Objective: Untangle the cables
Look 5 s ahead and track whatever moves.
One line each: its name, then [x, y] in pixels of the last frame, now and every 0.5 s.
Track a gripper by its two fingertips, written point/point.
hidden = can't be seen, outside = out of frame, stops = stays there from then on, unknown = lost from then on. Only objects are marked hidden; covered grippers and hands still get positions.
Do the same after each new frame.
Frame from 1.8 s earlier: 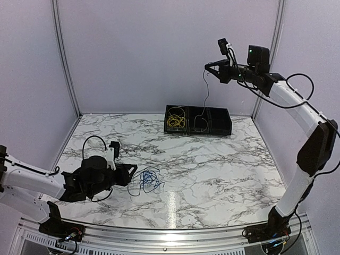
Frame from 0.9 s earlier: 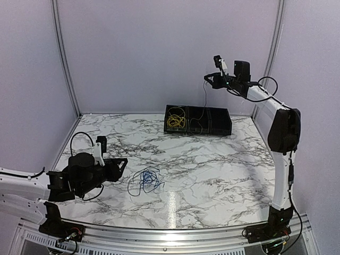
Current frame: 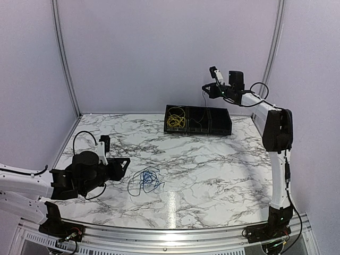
black cable: [200, 116] [199, 121] [199, 124] [199, 125] [199, 125] hidden hidden hidden [199, 125] stops
black cable: [142, 182] [142, 182] [142, 182] [142, 182] [142, 182] [142, 182] [142, 171] [142, 155] [143, 122] [151, 134] [152, 137]
robot's left gripper: [123, 160]/[129, 160] [124, 163]/[131, 163] [125, 164]/[131, 163] [125, 165]/[132, 165] [123, 166]/[130, 165] [124, 179]/[130, 179] [130, 189]/[132, 189] [129, 146]/[129, 146] [128, 121]/[128, 121] [136, 129]/[136, 129] [138, 129]/[138, 129]
robot's right gripper: [203, 88]/[203, 88] [199, 102]/[199, 102] [197, 115]/[197, 115] [197, 115]/[201, 114] [201, 106]/[207, 104] [185, 127]/[188, 122] [180, 142]/[182, 135] [178, 134]/[179, 127] [162, 111]/[162, 102] [154, 123]/[155, 114] [148, 135]/[149, 131]

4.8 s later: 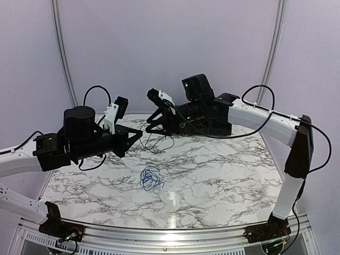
black cable: [156, 140] [147, 133] [129, 133] [140, 137] [143, 139] [148, 140] [172, 117] [187, 105] [195, 105] [198, 110] [200, 115]
robot's left gripper: [141, 133]/[141, 133] [121, 115]/[121, 115] [114, 116]/[114, 116] [124, 121]/[124, 121] [131, 125]/[131, 125] [130, 127]/[130, 127] [125, 136]/[134, 139] [123, 140]/[133, 142] [125, 143]/[134, 145] [129, 148]/[139, 151] [129, 149]/[139, 151]
robot's right gripper: [147, 130]/[148, 122] [152, 144]/[153, 142] [163, 146]/[165, 143] [169, 144]/[171, 136] [157, 143]/[157, 133] [157, 136]/[157, 136] [180, 106]/[180, 106] [198, 98]/[198, 98] [202, 99]/[202, 99] [208, 105]/[208, 105] [208, 111]/[208, 111]

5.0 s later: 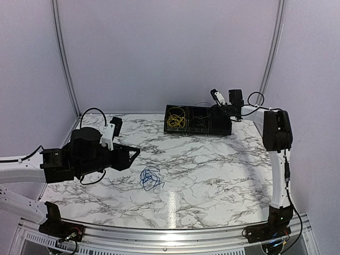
blue cable: [151, 177] [151, 177] [151, 177] [151, 177] [151, 177] [151, 177] [151, 177] [154, 173] [160, 164] stops
blue cable: [151, 180] [151, 180] [151, 180] [151, 180] [151, 180] [151, 180] [151, 180] [154, 176] [160, 167] stops
robot's left gripper: [129, 149]/[139, 151] [129, 149]/[139, 151] [129, 150]/[139, 152] [129, 151]/[139, 153] [128, 155]/[139, 157] [131, 175]/[137, 176] [140, 177]/[146, 177] [145, 174]/[145, 174] [154, 158]/[154, 158] [155, 159]/[155, 159] [153, 156]/[158, 158]
robot's right gripper: [208, 111]/[208, 111] [201, 110]/[201, 110] [200, 117]/[200, 116] [197, 118]/[204, 115] [202, 101]/[212, 97] [198, 125]/[202, 119] [195, 143]/[198, 136] [195, 142]/[197, 136] [170, 145]/[169, 134] [160, 154]/[160, 149] [160, 151]/[160, 151]

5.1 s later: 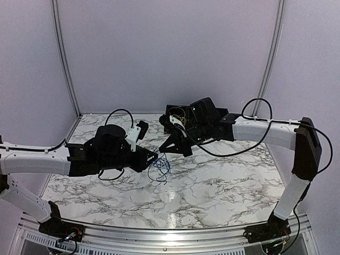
blue cable: [160, 165] [160, 165] [160, 165] [159, 164] [160, 166] [160, 162] [175, 141] [199, 117] [224, 94] [204, 95] [228, 97]
blue cable: [160, 169] [159, 170] [159, 170] [159, 169] [159, 171] [162, 176] [167, 184] [168, 187] [169, 190] stops
robot's left gripper: [152, 154]/[157, 156] [150, 147]/[155, 149] [153, 151]/[154, 151] [152, 150]/[152, 150] [150, 151]/[156, 153] [155, 160]/[159, 160] [151, 174]/[153, 174] [143, 175]/[146, 175] [138, 175]/[143, 176] [136, 174]/[141, 174] [135, 174]/[140, 175]
robot's right gripper: [160, 151]/[160, 151] [160, 151]/[160, 151] [160, 151]/[160, 151] [160, 151]/[160, 151] [160, 150]/[160, 150] [161, 140]/[161, 140] [186, 81]/[186, 81] [212, 59]/[212, 59] [229, 47]/[229, 47] [230, 60]/[230, 60] [231, 66]/[231, 66]

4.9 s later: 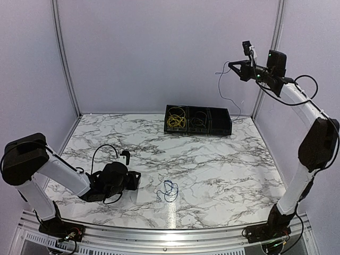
blue cable: [228, 97] [224, 102] [224, 107] [221, 115] [219, 120] [219, 122] [219, 123] [219, 123] hidden hidden [219, 123]
blue cable: [169, 191] [169, 191] [169, 191] [169, 191] [169, 191] [169, 191] [169, 191] [169, 191] [170, 184] [166, 156] [160, 155]
robot's left gripper: [135, 174]/[140, 174] [132, 177]/[137, 177] [131, 177]/[136, 177] [131, 178]/[136, 178] [132, 178]/[138, 178] [135, 176]/[141, 176] [136, 176]/[142, 177] [152, 186]/[158, 186] [162, 193]/[162, 193] [161, 137]/[161, 137] [156, 132]/[156, 132]
robot's right gripper: [229, 65]/[229, 65] [238, 74]/[238, 74] [234, 84]/[234, 84] [227, 101]/[227, 101] [223, 110]/[223, 110] [220, 114]/[223, 114] [229, 101]/[235, 99] [202, 145]/[205, 140] [203, 142]/[205, 136] [191, 136]/[192, 124] [171, 133]/[170, 120]

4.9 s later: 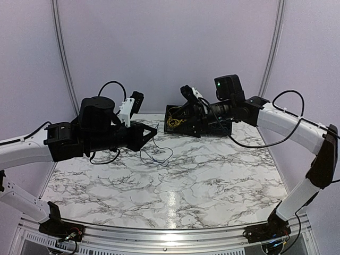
blue cable: [157, 154] [171, 159] [158, 155] [145, 141] [128, 150] [154, 164] [162, 166] [163, 164] [161, 162] [160, 158] [159, 153]
robot's left gripper: [156, 132]/[156, 132] [157, 133]/[157, 133] [150, 119]/[150, 119] [112, 91]/[112, 91] [119, 100]/[120, 100] [141, 128]/[142, 128] [151, 128]/[152, 128] [152, 126]/[152, 126] [129, 149]/[140, 151] [138, 174]/[149, 178] [150, 169]/[156, 170]
robot's right gripper: [174, 131]/[172, 118] [163, 144]/[163, 133] [163, 155]/[163, 154] [170, 155]/[170, 155] [175, 153]/[175, 152] [175, 144]/[176, 139] [160, 148]/[161, 140] [159, 154]/[159, 150] [159, 146]/[159, 146] [159, 142]/[159, 142] [158, 139]/[158, 139]

